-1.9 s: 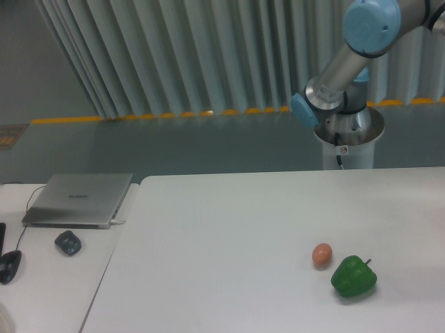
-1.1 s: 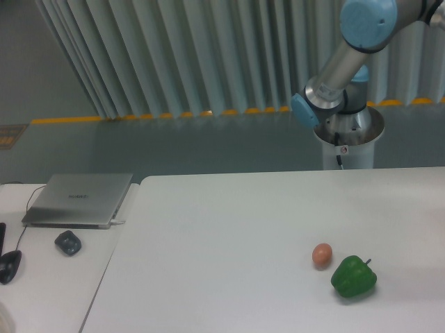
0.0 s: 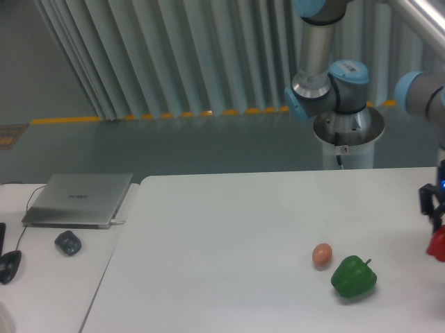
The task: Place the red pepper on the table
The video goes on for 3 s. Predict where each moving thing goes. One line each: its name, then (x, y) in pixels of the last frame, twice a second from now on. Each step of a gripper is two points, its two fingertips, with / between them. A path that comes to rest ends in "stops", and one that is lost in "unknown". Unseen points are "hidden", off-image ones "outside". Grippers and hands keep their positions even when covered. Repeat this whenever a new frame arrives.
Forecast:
red bell pepper: (443, 244) (419, 272) (417, 281) (419, 288) stops
gripper: outside/(444, 232) (430, 273)/(413, 262) (429, 283)/(412, 272) (439, 291)/(408, 270) (444, 279)/(408, 257) outside/(417, 231) outside/(444, 219)

